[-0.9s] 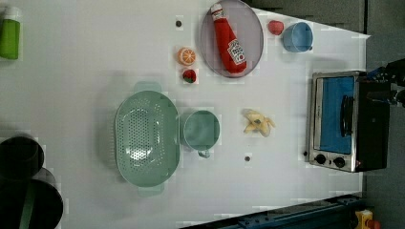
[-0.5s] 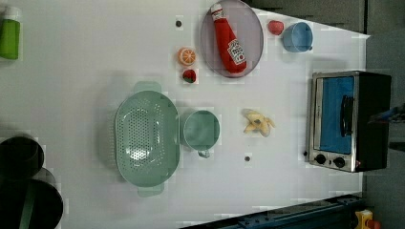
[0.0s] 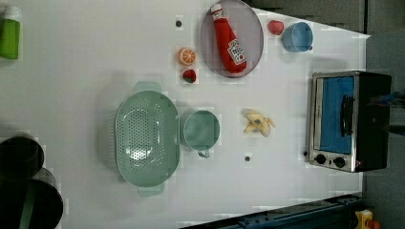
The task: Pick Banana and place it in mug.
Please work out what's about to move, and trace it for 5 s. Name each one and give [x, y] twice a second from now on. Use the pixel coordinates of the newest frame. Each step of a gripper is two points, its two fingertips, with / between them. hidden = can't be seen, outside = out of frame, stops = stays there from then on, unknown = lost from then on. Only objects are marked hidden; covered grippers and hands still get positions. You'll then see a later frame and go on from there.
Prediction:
peeled toy banana: [258, 123] [258, 123] [258, 123] [259, 123] [271, 122] [283, 121] [298, 120] [341, 125] [320, 124] [265, 131] [231, 133]
black robot gripper: [368, 102]/[382, 128] [290, 128]/[312, 137] [271, 121]/[288, 125] [256, 125]/[268, 127] [265, 125]/[277, 127] [274, 125]/[286, 128] [287, 126]/[298, 128] [327, 130]/[337, 133] [305, 129]/[316, 132] [251, 136]/[262, 137] [224, 138]/[235, 139]

